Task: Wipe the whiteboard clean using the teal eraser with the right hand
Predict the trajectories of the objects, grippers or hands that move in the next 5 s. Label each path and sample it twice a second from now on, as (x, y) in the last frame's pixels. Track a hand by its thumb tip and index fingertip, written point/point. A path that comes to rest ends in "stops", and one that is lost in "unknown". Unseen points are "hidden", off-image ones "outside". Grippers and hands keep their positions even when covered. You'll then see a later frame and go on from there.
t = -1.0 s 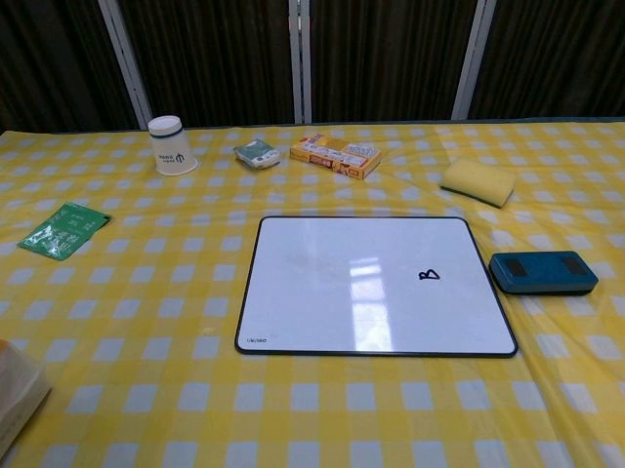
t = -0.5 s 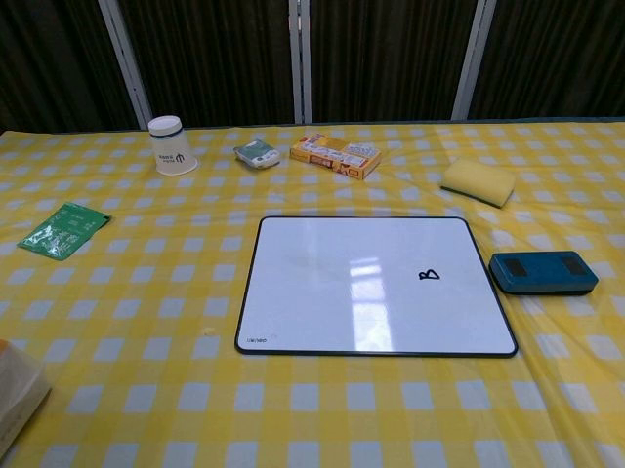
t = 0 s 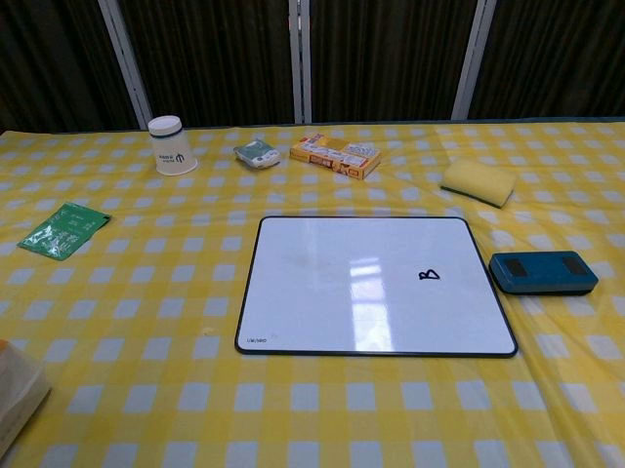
teal whiteboard eraser: (543, 273) (543, 273) (543, 273) (543, 273) (543, 273) (543, 273) (539, 270) (508, 244) (436, 217) (341, 244) (339, 264)
right robot hand: outside (623, 268)/(617, 192) (594, 286)/(547, 222) (573, 287)/(538, 234) (561, 289)/(531, 239) (553, 289)/(528, 248) (546, 287)/(526, 251) (513, 264)/(501, 226) (439, 238)/(432, 198) (342, 264)/(338, 225) (338, 282)/(336, 245)

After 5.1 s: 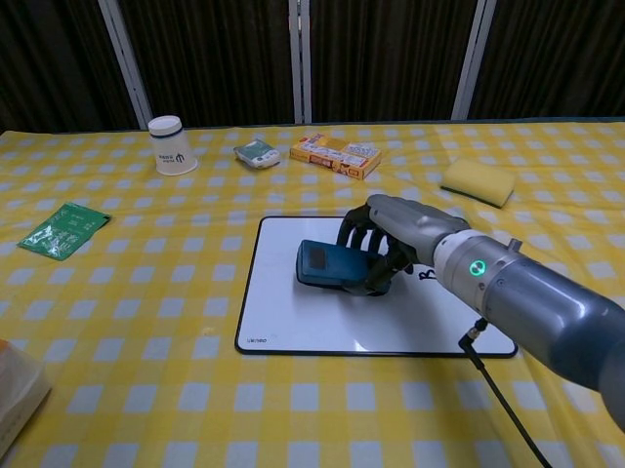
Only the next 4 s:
teal whiteboard eraser: (344, 267) (395, 260) (398, 262) (353, 276) (415, 267) (470, 259) (461, 207) (501, 237) (556, 258)
right robot hand: (342, 286)/(340, 249) (394, 280)/(392, 243) (396, 281)/(394, 245) (353, 293)/(350, 257) (415, 286)/(410, 250) (470, 277)/(464, 240) (461, 226)/(455, 186) (502, 256)/(493, 216) (558, 277)/(542, 239)

